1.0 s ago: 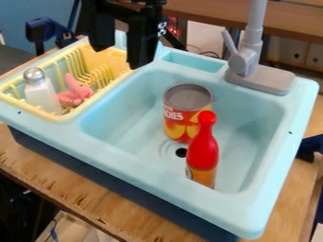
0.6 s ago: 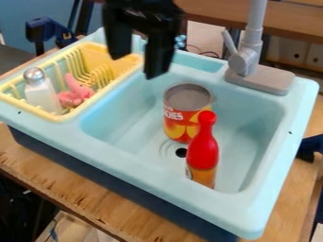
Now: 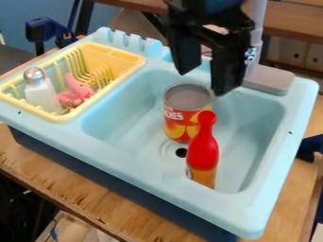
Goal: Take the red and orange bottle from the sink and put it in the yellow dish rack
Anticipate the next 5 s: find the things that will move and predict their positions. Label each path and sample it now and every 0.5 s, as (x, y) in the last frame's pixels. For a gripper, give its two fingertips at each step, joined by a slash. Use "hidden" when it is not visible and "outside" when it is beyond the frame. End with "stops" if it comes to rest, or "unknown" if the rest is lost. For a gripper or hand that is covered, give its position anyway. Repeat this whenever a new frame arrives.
red and orange bottle: (202, 156) (202, 156) (202, 156) (202, 156) (191, 132) (167, 70) (143, 56) (119, 54) (107, 55) (111, 60) (110, 61)
black robot gripper: (190, 71)/(224, 93) (199, 99)/(235, 120) (200, 120)/(237, 141) (200, 125)/(225, 142) (190, 100)/(206, 107) (162, 36)/(177, 37) (136, 22)/(150, 23) (111, 22)/(123, 22) (98, 25)/(109, 25) (101, 33)/(114, 33) (91, 36)/(114, 36)

